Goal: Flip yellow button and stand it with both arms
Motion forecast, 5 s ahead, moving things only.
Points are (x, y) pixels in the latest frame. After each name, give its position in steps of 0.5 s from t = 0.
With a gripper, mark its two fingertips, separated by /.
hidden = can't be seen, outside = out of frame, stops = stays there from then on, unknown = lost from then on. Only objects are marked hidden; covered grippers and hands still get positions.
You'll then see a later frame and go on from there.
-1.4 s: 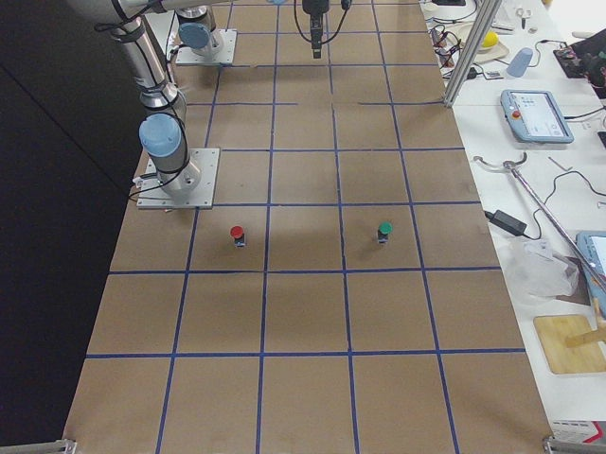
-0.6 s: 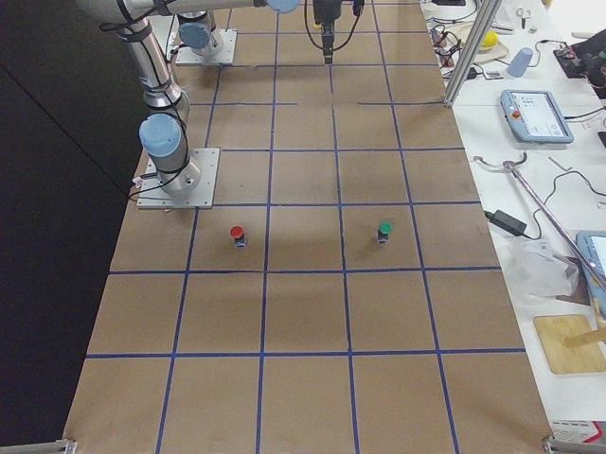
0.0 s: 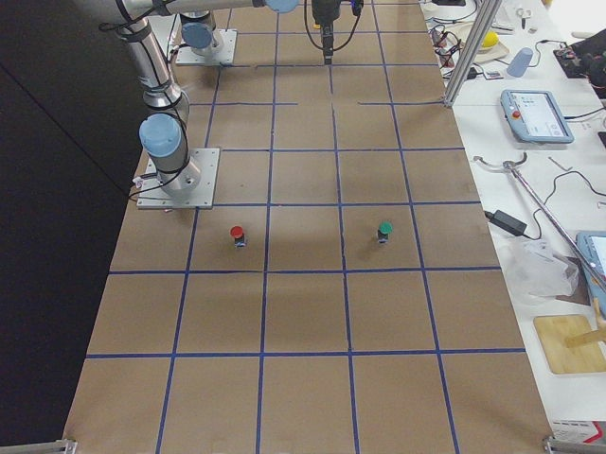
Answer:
robot's left gripper: outside outside outside/(323, 1) outside/(316, 10) (322, 8)/(315, 17) (320, 13)/(314, 21) (318, 16)/(314, 21) (320, 13)/(317, 16) (322, 9)/(321, 10) (324, 8)/(325, 5) (327, 3)/outside

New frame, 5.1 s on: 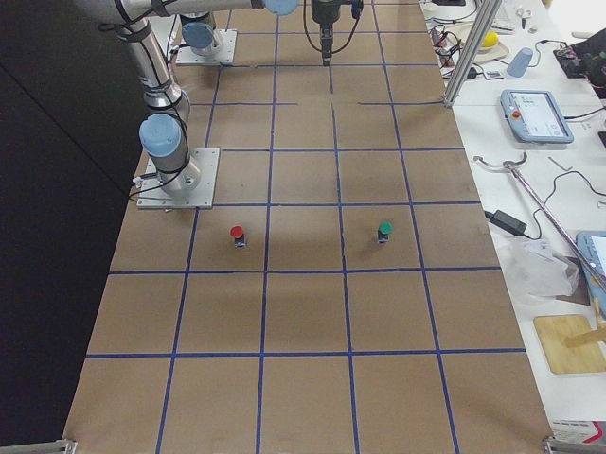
robot's right gripper: (327, 47)/(327, 66) (331, 53)/(326, 75) (328, 30)/(314, 56) outside/(314, 15) outside/(315, 15) outside/(316, 11) outside/(321, 9) outside/(323, 6) outside/(324, 3) stops

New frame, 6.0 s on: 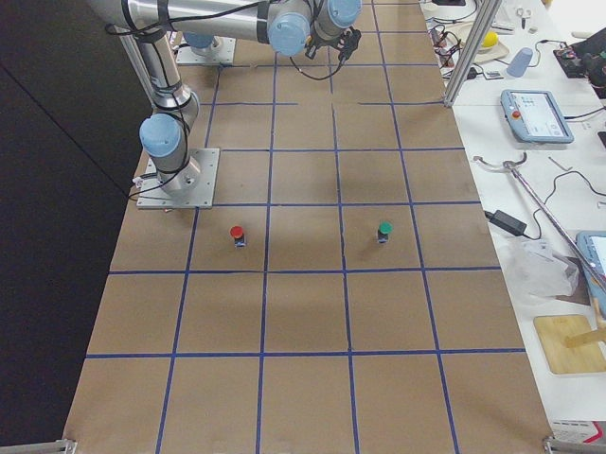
yellow push button: hidden hidden hidden (306, 145) (305, 181) (306, 215) (308, 227) stops
robot's left gripper: (328, 12)/outside (324, 19)/(328, 9) (322, 17)/(325, 15) (321, 7)/(323, 13) (321, 1)/(321, 11) outside/(323, 9) outside outside outside outside outside
robot's right gripper: (316, 38)/(309, 49) (304, 72)/(305, 83) (306, 107)/(314, 115) (304, 145)/(315, 149) (301, 179)/(313, 178) (300, 212)/(310, 205) (302, 225)/(312, 218) (301, 228)/(317, 218) (301, 229)/(327, 217) (314, 198)/(344, 190) (332, 137)/(364, 139)

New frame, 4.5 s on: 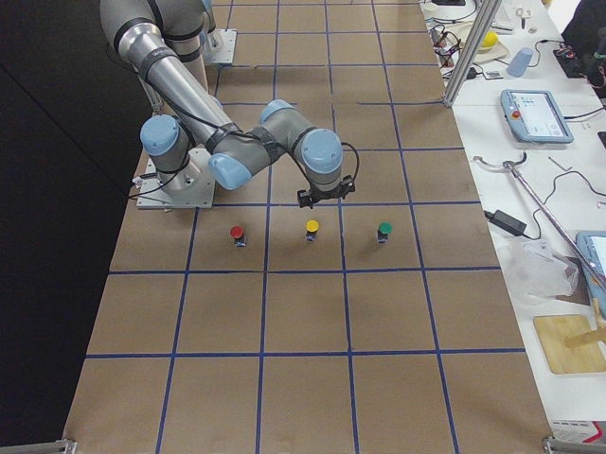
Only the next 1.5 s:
robot's right gripper: (314, 198)/(344, 190) (332, 137)/(364, 139) (331, 77)/(359, 87) (323, 49)/(345, 63)

